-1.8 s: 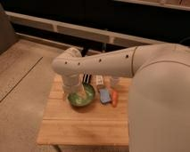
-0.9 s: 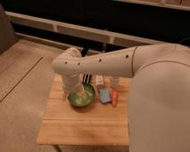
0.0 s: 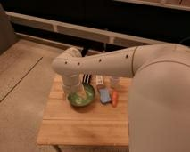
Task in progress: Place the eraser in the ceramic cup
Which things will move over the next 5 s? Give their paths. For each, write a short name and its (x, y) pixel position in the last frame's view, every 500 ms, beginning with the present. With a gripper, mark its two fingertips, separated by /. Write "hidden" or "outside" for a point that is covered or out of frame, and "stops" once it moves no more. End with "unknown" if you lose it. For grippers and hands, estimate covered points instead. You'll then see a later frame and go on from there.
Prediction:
robot's right gripper: (66, 100)/(85, 98) (66, 99)/(85, 97) (70, 76)/(87, 70) (73, 69)/(90, 64) (74, 67)/(90, 61) (76, 66)/(90, 60) (81, 65)/(94, 60) (82, 65)/(94, 60) (77, 68)/(89, 63) (73, 73)/(85, 67) (75, 76)/(87, 71)

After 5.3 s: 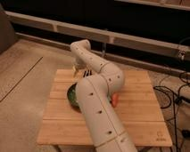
black striped eraser: (87, 77) (87, 77) (87, 77) (87, 77) (87, 77) (86, 77) (85, 71) (83, 66) (82, 65) (78, 65) (76, 67)
robot's right gripper: (74, 77)/(86, 73) (77, 75)/(88, 71) (81, 74)/(93, 70) (81, 76)/(93, 73) (82, 79)/(93, 76) (86, 77)/(89, 77) (85, 68)/(86, 68) (84, 62)/(85, 62) (83, 62)/(84, 62) (79, 61)/(79, 61) (76, 65)/(77, 65)

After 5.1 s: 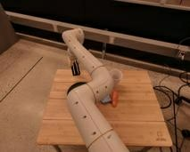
black striped eraser: (75, 68) (79, 67) (88, 65) (93, 63) (91, 64) (86, 65) (81, 67) (84, 65) (91, 62) (97, 59) (106, 58)
robot's right gripper: (76, 65)/(77, 65) (80, 64)/(81, 64) (88, 62)/(89, 62) (97, 60)/(98, 60) (95, 60)/(96, 60) (84, 64)/(85, 64) (80, 65)/(81, 64) (81, 65)/(82, 65) (85, 62)/(85, 62) (99, 56)/(100, 55) (111, 56)/(112, 56)

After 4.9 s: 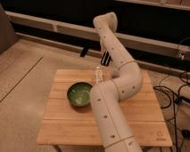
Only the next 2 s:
black striped eraser: (106, 59) (107, 57) (107, 57) (110, 58) (114, 57)
robot's right gripper: (109, 55)/(111, 55) (111, 54)/(112, 54) (111, 54)/(112, 54) (113, 54)/(114, 54) (120, 54)/(122, 54)

